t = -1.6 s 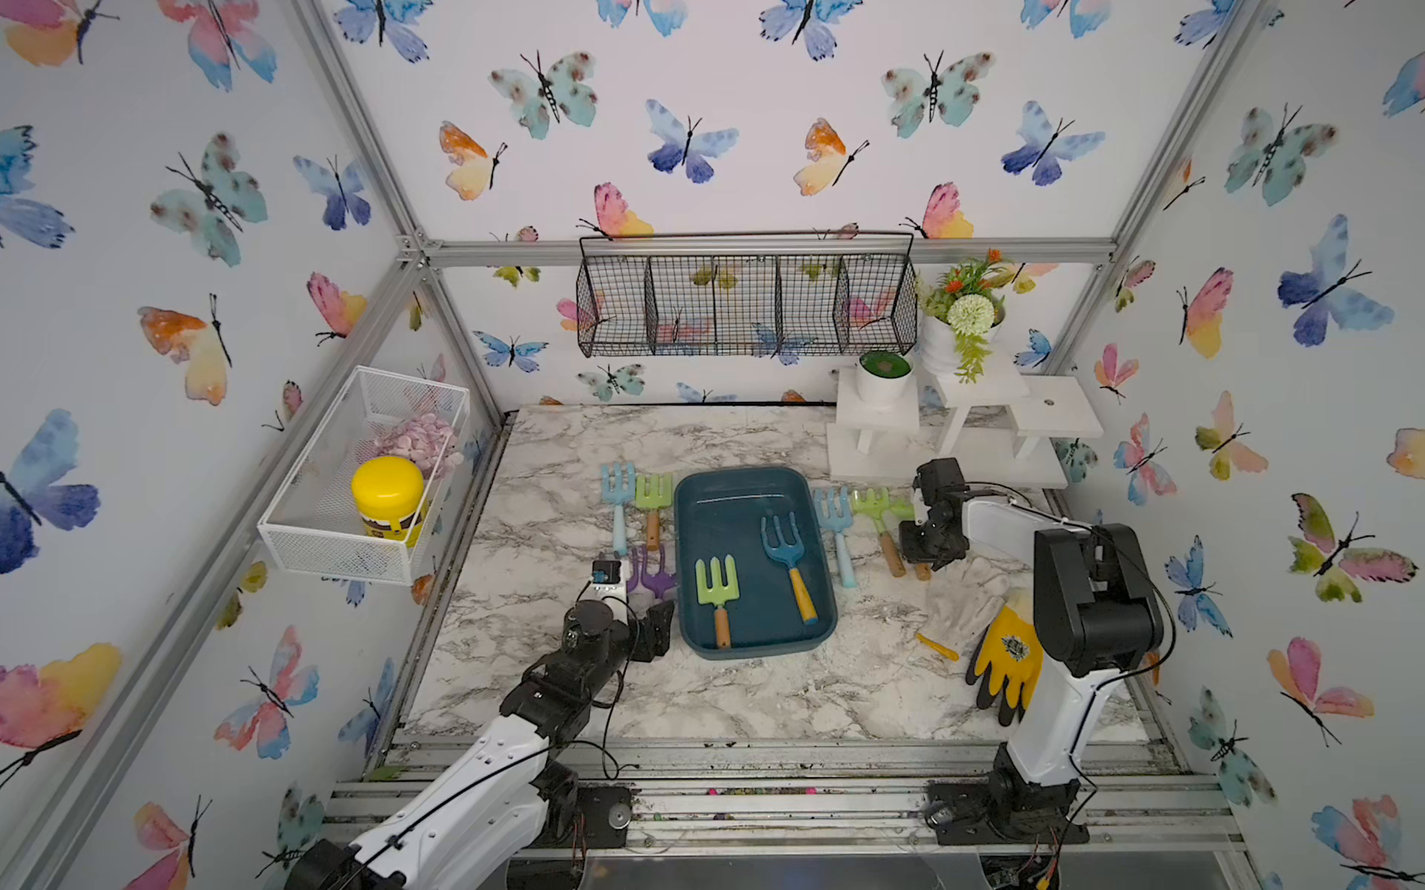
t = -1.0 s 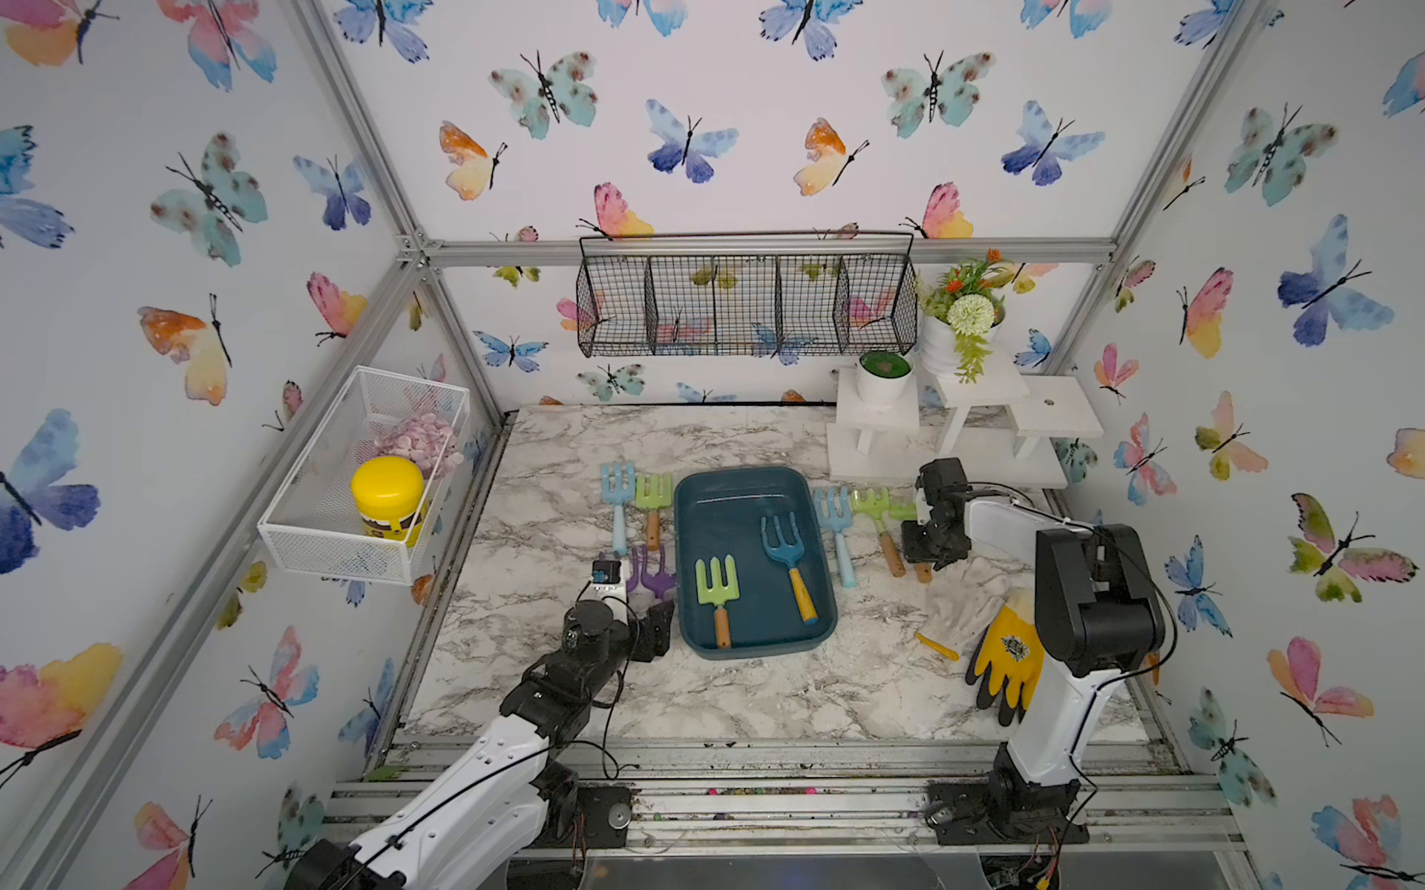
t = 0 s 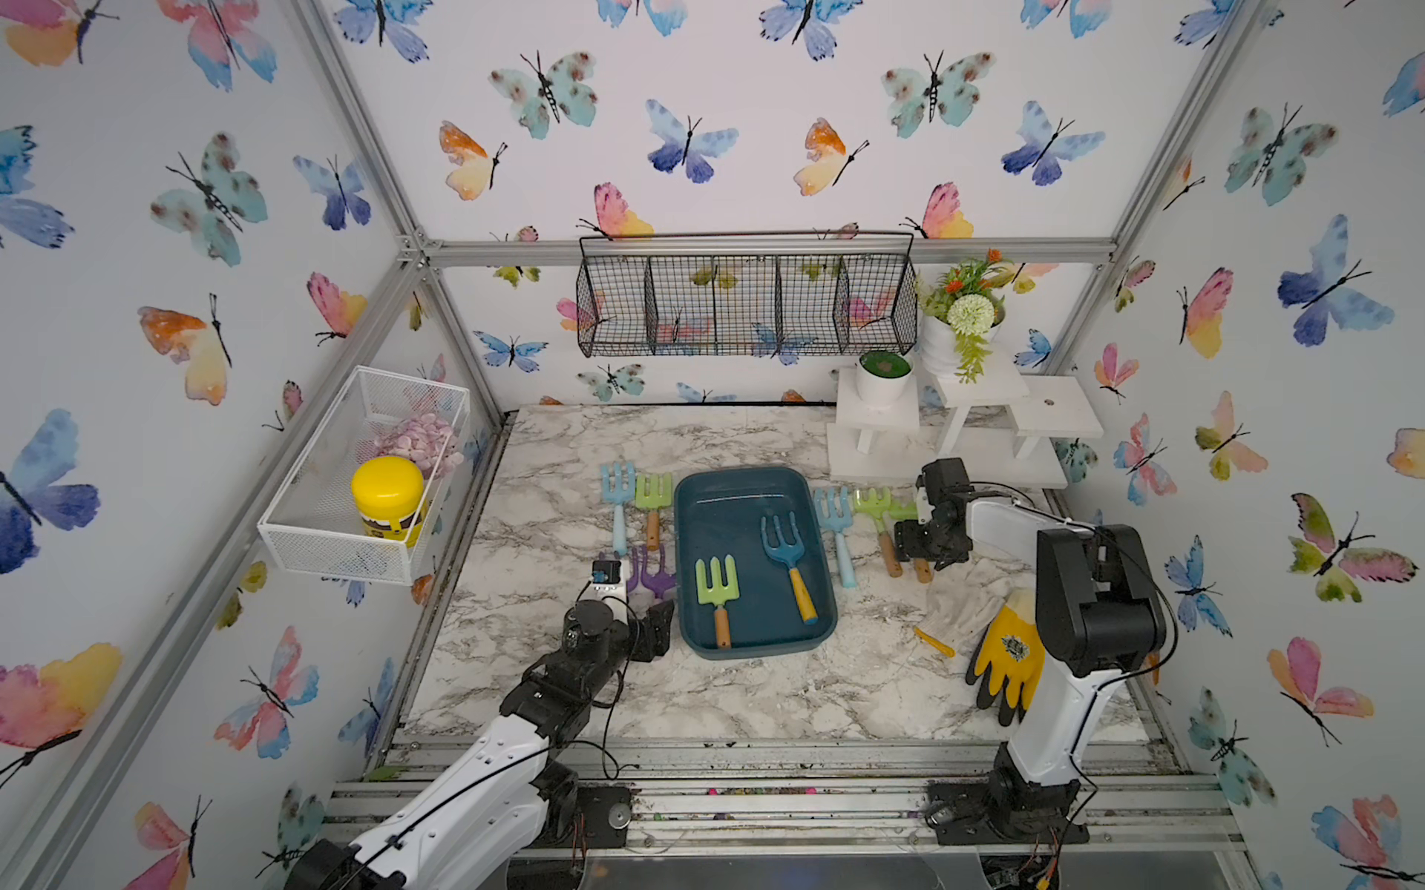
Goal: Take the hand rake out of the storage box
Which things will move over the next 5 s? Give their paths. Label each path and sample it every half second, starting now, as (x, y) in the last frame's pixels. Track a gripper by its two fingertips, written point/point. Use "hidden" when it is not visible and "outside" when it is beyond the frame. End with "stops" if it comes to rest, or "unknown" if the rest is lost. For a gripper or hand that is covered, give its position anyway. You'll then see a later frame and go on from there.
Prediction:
blue rake with yellow handle: (788, 563) (788, 563) (788, 563) (788, 563) (788, 563) (787, 563) (783, 565) (777, 565) (772, 568) (769, 562) (774, 535)
robot's right gripper: (897, 546)/(935, 548) (904, 531)/(942, 534) (830, 534)/(860, 527) (775, 564)/(801, 557) (776, 568)/(798, 562) (777, 576)/(799, 569) (779, 581)/(793, 576) (770, 580)/(786, 574) (769, 586)/(786, 579) (771, 588)/(781, 584) (769, 553)/(780, 550)

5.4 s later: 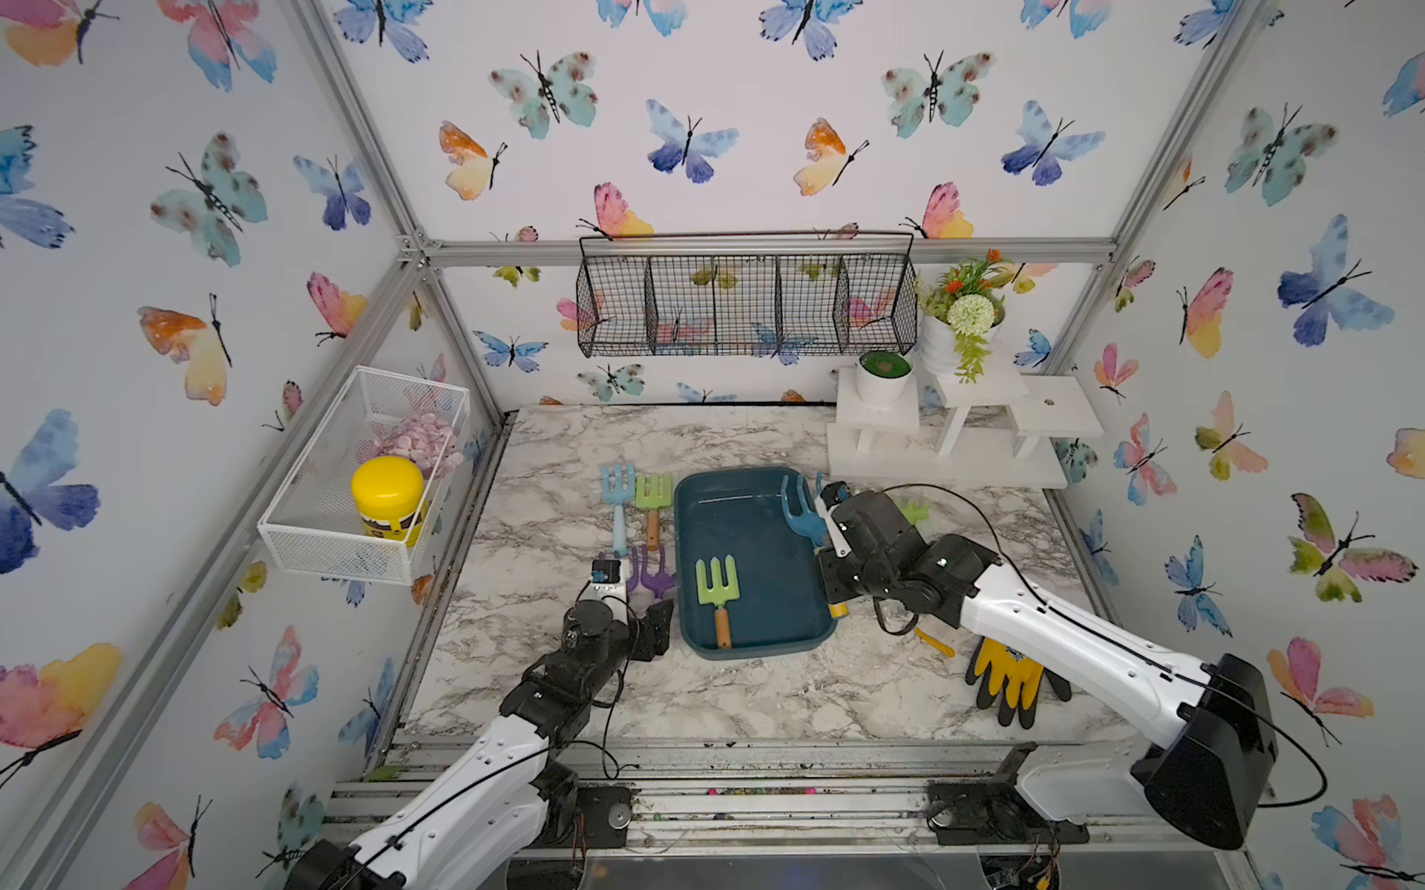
blue rake with yellow handle: (817, 541) (871, 601) (875, 622) (869, 650) stops
robot's left gripper: (630, 601)/(672, 604) (630, 601)/(672, 604) (629, 602)/(672, 605) (629, 602)/(672, 605) (629, 602)/(672, 605) (629, 602)/(672, 605) (629, 602)/(672, 605) (629, 601)/(672, 604) (630, 599)/(672, 602) (640, 573)/(683, 570) (680, 577)/(726, 574)
robot's right gripper: (814, 566)/(825, 563) (869, 623)/(881, 621) (871, 642)/(883, 640) (865, 669)/(877, 668) (860, 670)/(873, 669) (859, 662)/(875, 661) (851, 660)/(873, 659) (845, 648)/(881, 645) (838, 625)/(890, 619) (853, 582)/(911, 575) (876, 577)/(937, 571)

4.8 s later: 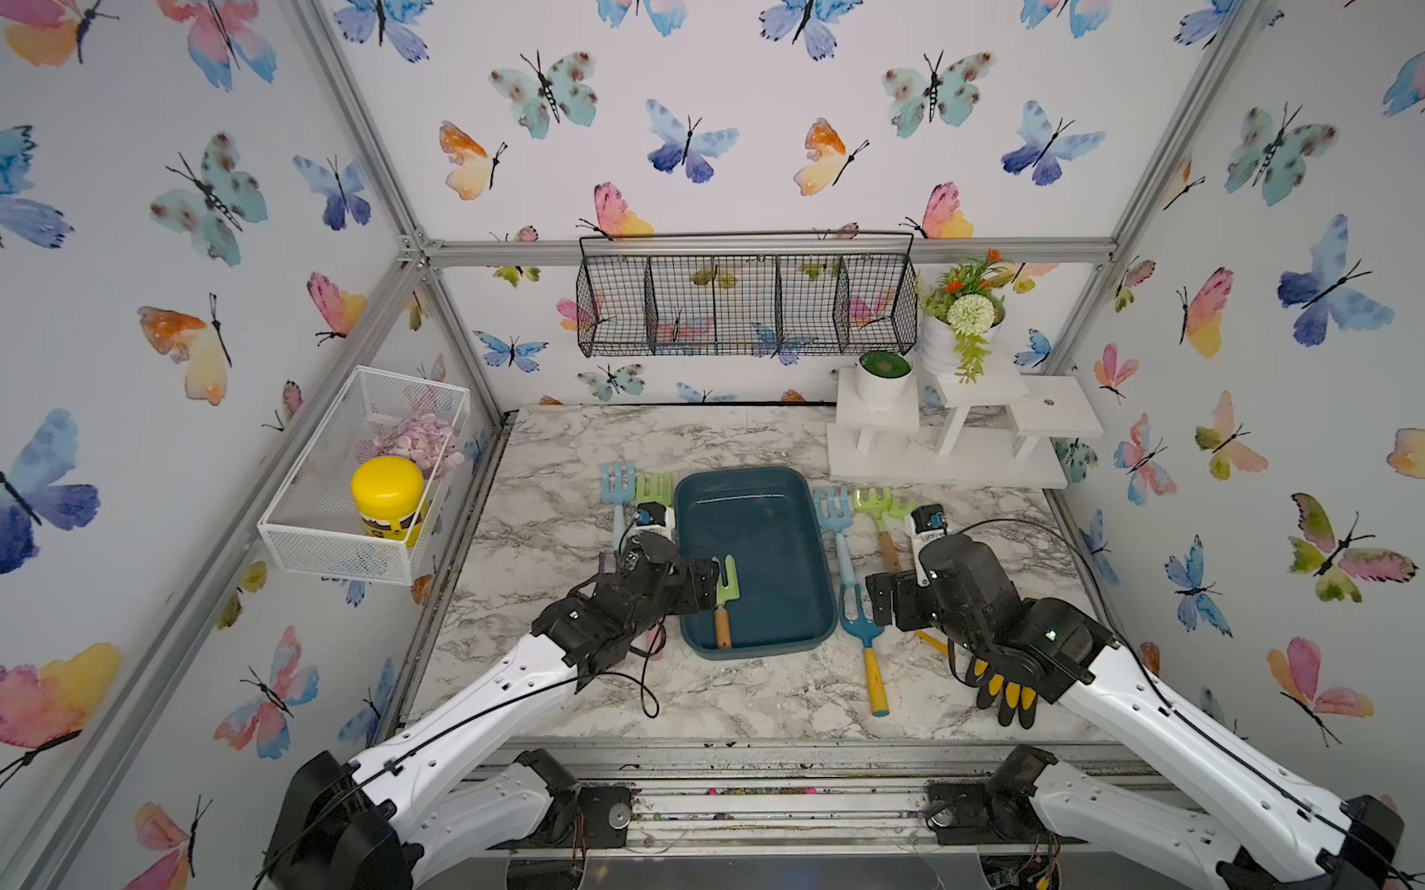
green fork rake with wooden handle: (719, 596) (719, 596) (720, 596) (727, 596) (737, 594) (744, 587) (746, 585) (746, 585) (746, 584) (745, 579) (737, 550)
robot's left gripper: (671, 571)/(716, 568) (691, 585)/(733, 581) (707, 602)/(741, 600) (722, 614)/(750, 613) (732, 612)/(753, 613) (735, 587)/(753, 587) (729, 570)/(751, 571) (724, 596)/(766, 602) (726, 613)/(752, 618) (735, 607)/(749, 609) (727, 574)/(742, 575)

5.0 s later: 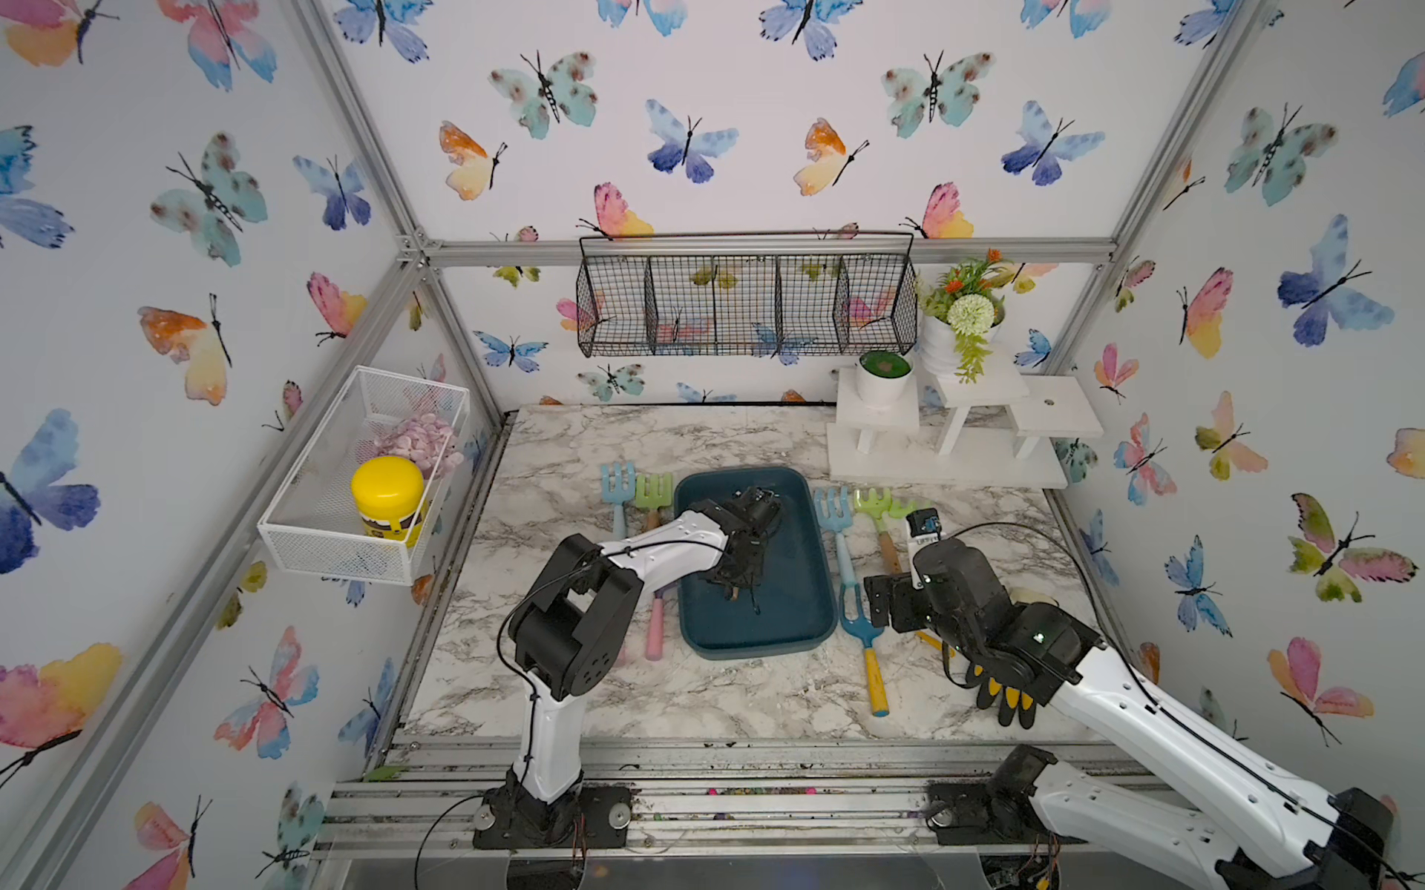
green fork rake with wooden handle: (737, 550) (735, 550) (739, 545) (733, 538) (706, 512) (641, 494) (588, 495) (575, 500) stops
robot's left gripper: (729, 575)/(742, 577) (718, 572)/(749, 576) (729, 571)/(746, 573) (723, 566)/(736, 568) (707, 520)/(722, 521) (627, 508)/(642, 509) (576, 513)/(590, 512) (562, 520)/(576, 519) stops
robot's right gripper: (866, 579)/(926, 572) (866, 580)/(925, 572) (866, 580)/(925, 572) (865, 581)/(923, 572) (864, 581)/(923, 573) (855, 588)/(911, 577) (840, 601)/(894, 585) (829, 612)/(881, 592) (826, 615)/(878, 594) stops

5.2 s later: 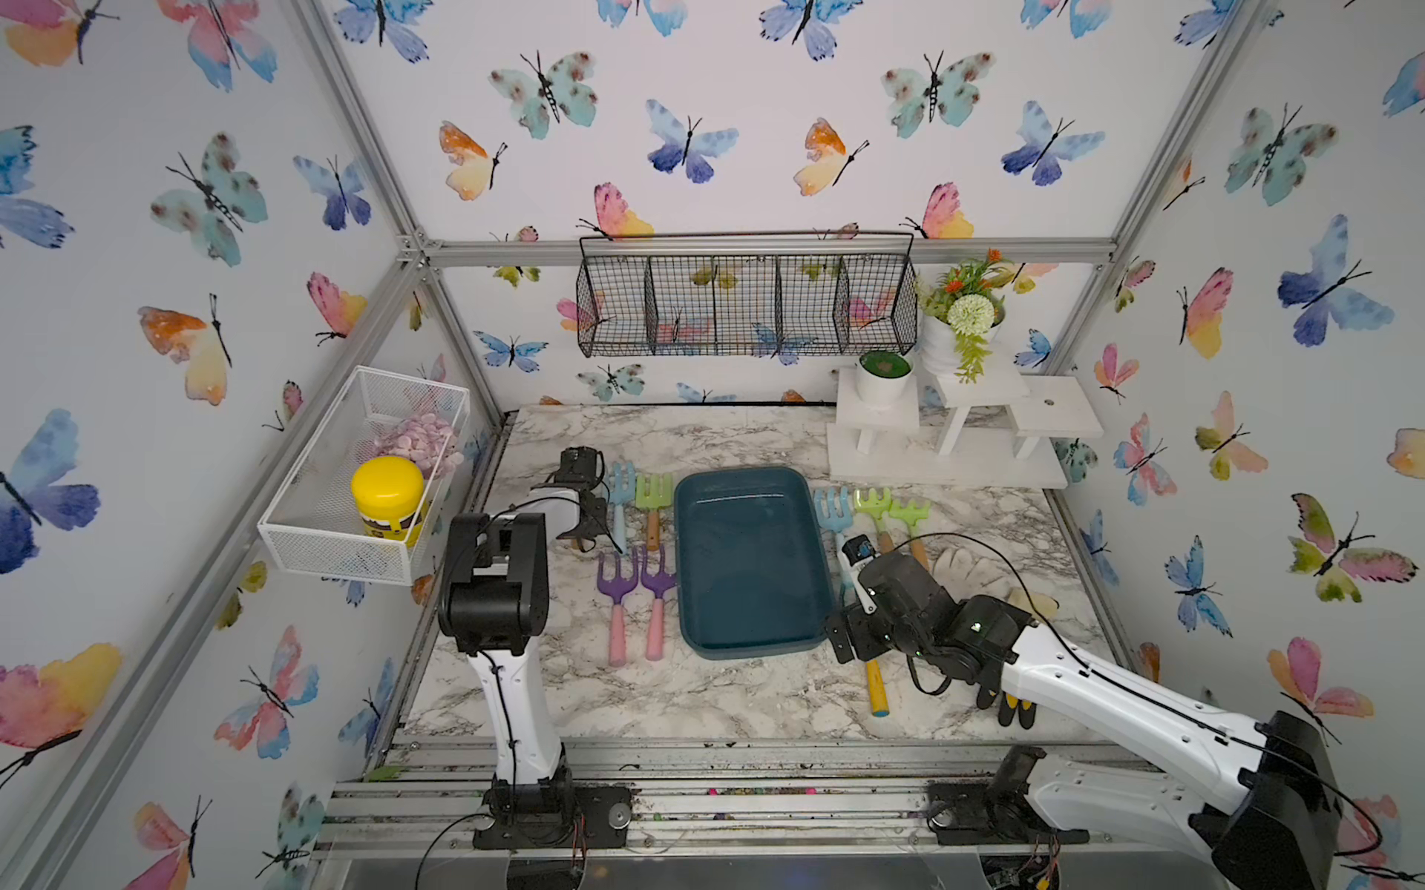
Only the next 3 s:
robot's left gripper: (570, 526)/(583, 524) (557, 529)/(598, 525) (553, 527)/(600, 520) (549, 534)/(604, 528) (551, 560)/(608, 556) stops
robot's right gripper: (821, 622)/(874, 600) (821, 622)/(874, 600) (829, 616)/(883, 596) (888, 562)/(952, 553) (945, 520)/(1011, 526) (936, 531)/(994, 536) (944, 540)/(1000, 550)

